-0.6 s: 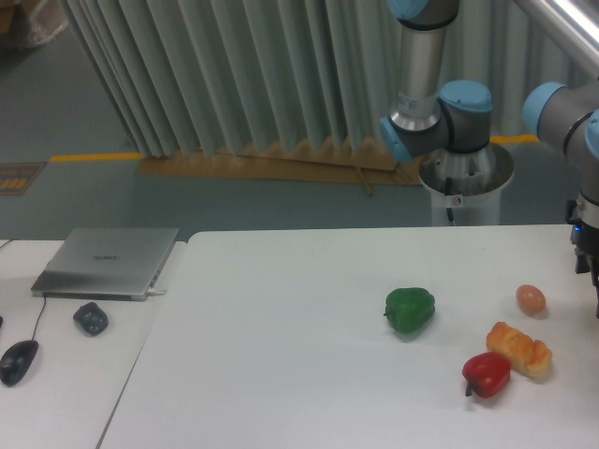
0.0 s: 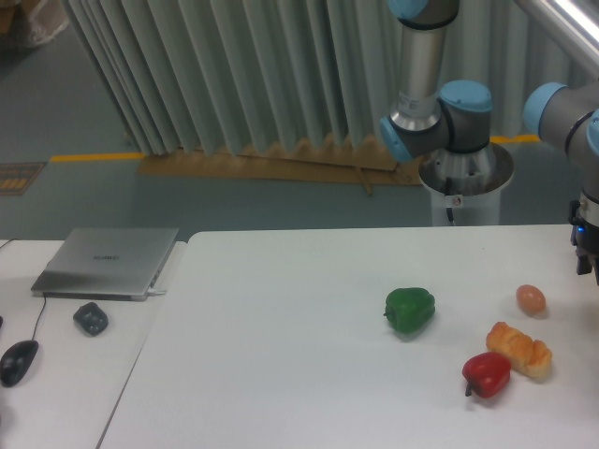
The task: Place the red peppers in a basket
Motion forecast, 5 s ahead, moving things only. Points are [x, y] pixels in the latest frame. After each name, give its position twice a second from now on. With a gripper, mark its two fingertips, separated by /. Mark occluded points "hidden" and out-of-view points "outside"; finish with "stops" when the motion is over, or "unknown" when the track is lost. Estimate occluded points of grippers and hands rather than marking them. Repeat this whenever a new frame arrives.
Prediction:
red bell pepper: [487, 374] [487, 374] [487, 374] [487, 374] [487, 374] [487, 374] [487, 374] [489, 374] [493, 369] [567, 312] hidden
robot gripper: [584, 274]/[597, 314] [546, 288]/[569, 326] [507, 301]/[540, 339] [471, 316]/[514, 351] [450, 335]/[503, 362] [456, 344]/[509, 370] [462, 355]/[513, 378] [469, 364]/[512, 385] [478, 355]/[515, 377] [554, 295]/[591, 322] outside

